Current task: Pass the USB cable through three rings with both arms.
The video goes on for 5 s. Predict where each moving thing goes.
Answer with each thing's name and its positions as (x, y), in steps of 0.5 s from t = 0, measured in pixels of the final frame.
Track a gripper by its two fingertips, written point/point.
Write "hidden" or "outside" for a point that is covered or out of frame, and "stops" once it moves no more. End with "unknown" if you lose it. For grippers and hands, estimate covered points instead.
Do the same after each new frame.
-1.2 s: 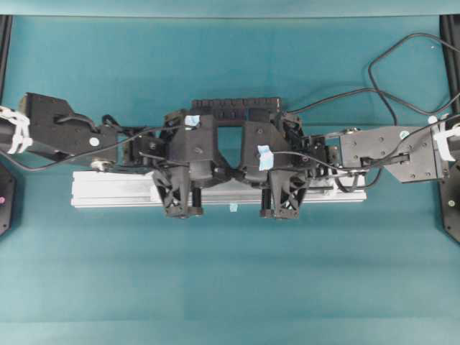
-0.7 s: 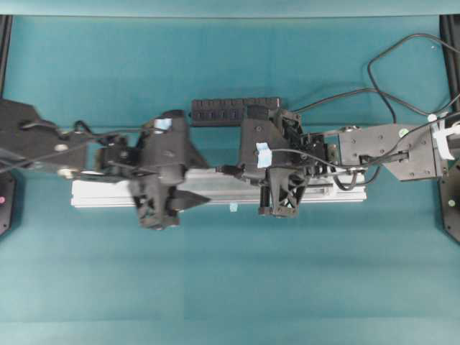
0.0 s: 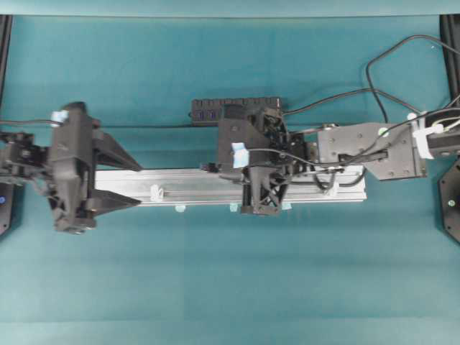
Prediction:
black USB cable: (373, 110) (369, 110) (365, 112) (362, 112) (360, 113) (357, 115) (356, 116) stops
robot's left gripper: (142, 166)/(142, 203) (127, 163)/(126, 201) (124, 161)/(123, 199) (106, 161)/(105, 198) (102, 161)/(102, 198) (102, 161)/(102, 198) (95, 161)/(95, 198) (92, 161)/(92, 198) (93, 164)/(93, 200) (116, 173)/(117, 207) (132, 173)/(134, 206)
robot's right gripper: (223, 171)/(223, 168) (214, 169)/(214, 166) (205, 168)/(205, 165) (196, 183)/(196, 180) (190, 188)/(190, 185) (183, 192)/(183, 189) (175, 191)/(175, 189) (166, 190)/(166, 188) (162, 193)/(162, 190) (160, 192)/(161, 189) (157, 191)/(157, 188)

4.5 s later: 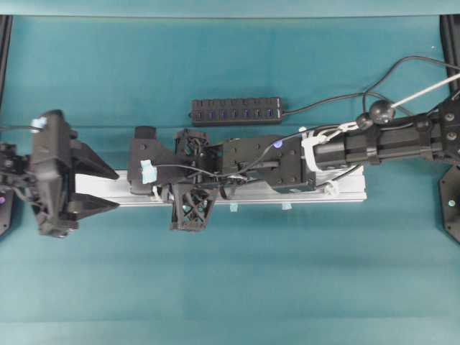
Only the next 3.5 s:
robot's left gripper: (116, 173)/(117, 207) (132, 173)/(134, 205) (148, 177)/(151, 208) (149, 177)/(153, 208) (150, 185)/(151, 200) (151, 186)/(151, 197) (148, 186)/(148, 197) (144, 187)/(144, 198)
robot's right gripper: (160, 192)/(161, 189) (157, 191)/(157, 188) (157, 191)/(158, 189) (158, 191)/(158, 189) (157, 191)/(158, 189) (157, 191)/(157, 189) (159, 202)/(160, 180) (173, 210)/(175, 175)

